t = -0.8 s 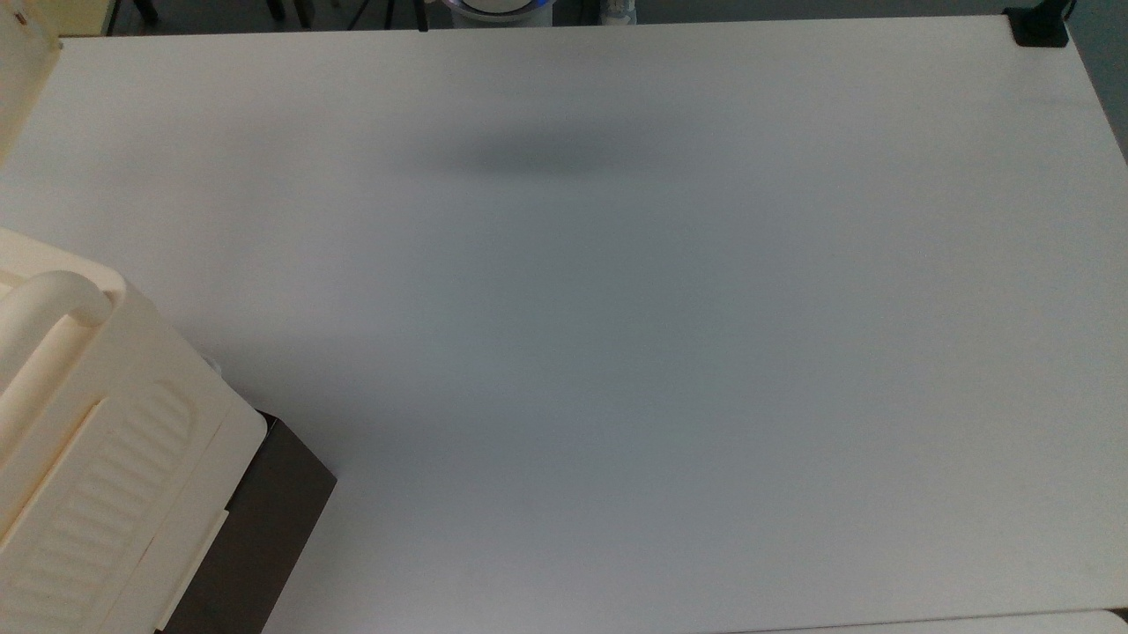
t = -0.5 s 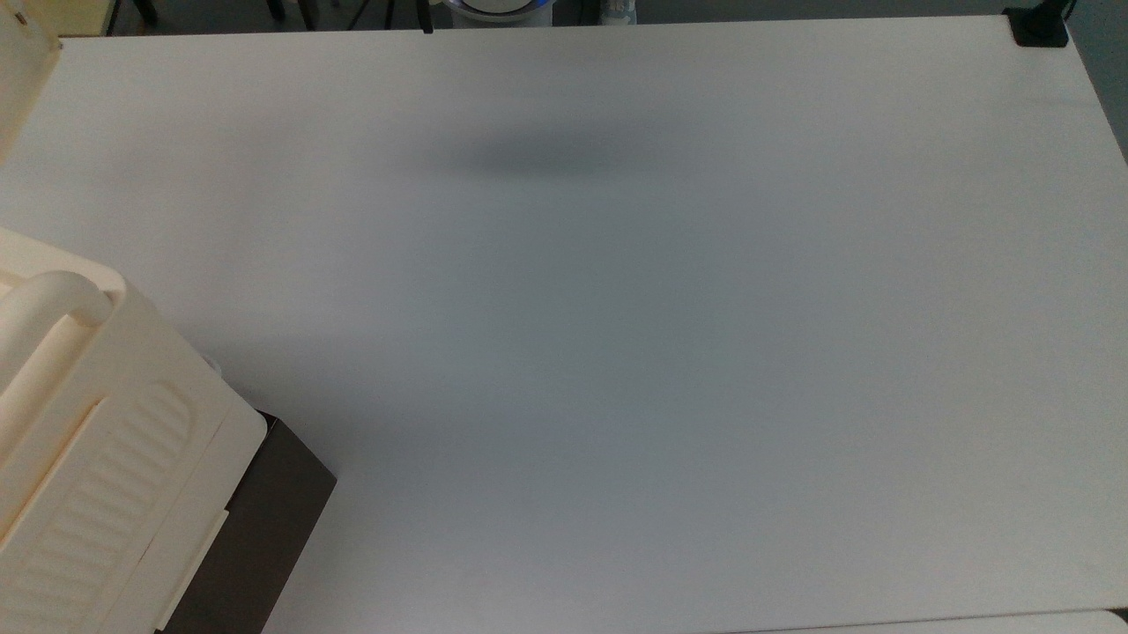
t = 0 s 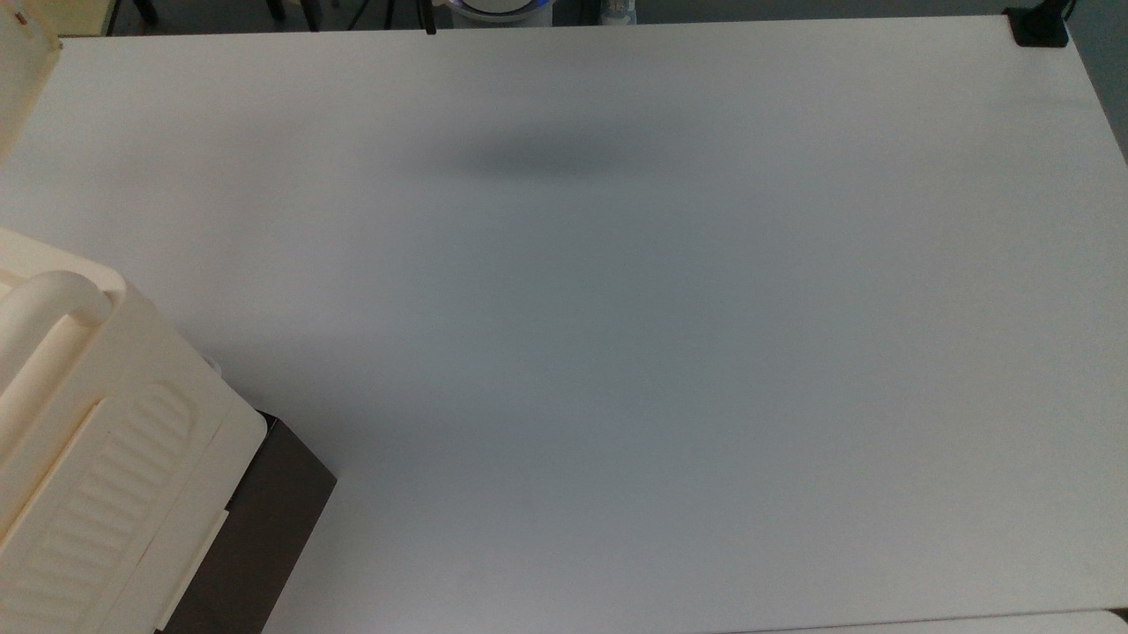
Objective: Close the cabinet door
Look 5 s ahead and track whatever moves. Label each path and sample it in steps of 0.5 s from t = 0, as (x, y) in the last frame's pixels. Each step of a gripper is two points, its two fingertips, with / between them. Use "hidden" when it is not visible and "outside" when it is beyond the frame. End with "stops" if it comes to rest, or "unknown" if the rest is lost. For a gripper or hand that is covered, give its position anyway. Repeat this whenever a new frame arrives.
cream plastic cabinet door: (14, 74) (14, 74) (14, 74) (14, 74) (14, 74) (14, 74) (14, 74) (14, 74) (21, 78) (35, 87) (71, 140)
gripper: (326, 27)/(432, 30) (325, 27)/(432, 30) (320, 26)/(380, 31) (238, 28)/(238, 29) outside outside outside outside outside outside (15, 104)/(16, 104)

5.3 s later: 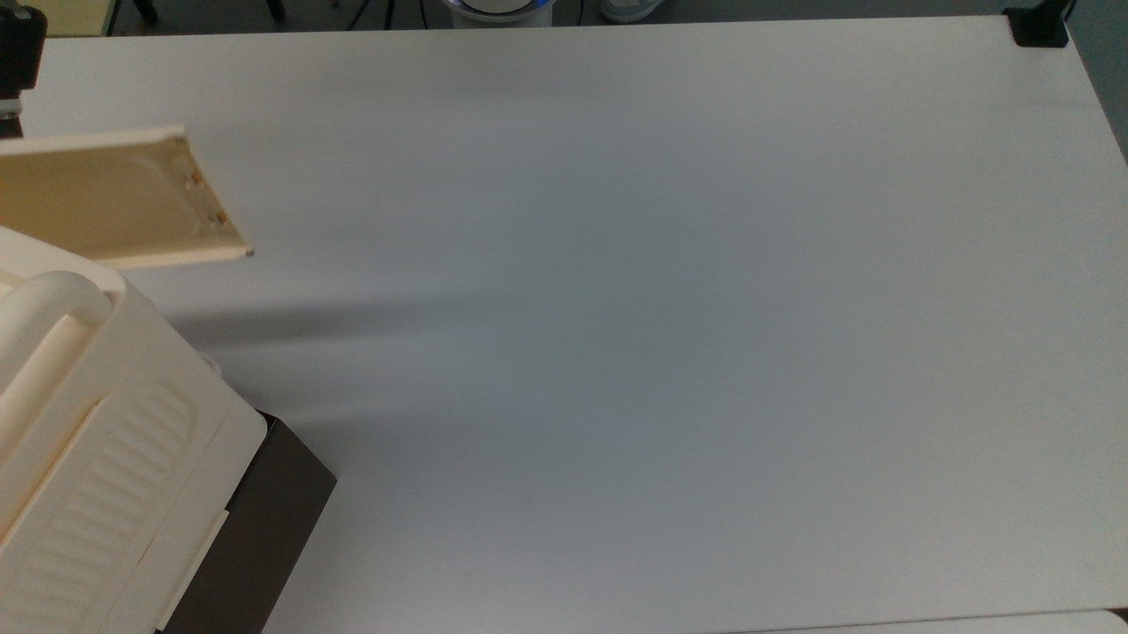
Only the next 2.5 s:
gripper: (9, 158)/(9, 158) outside outside (164, 110)/(165, 110) outside outside

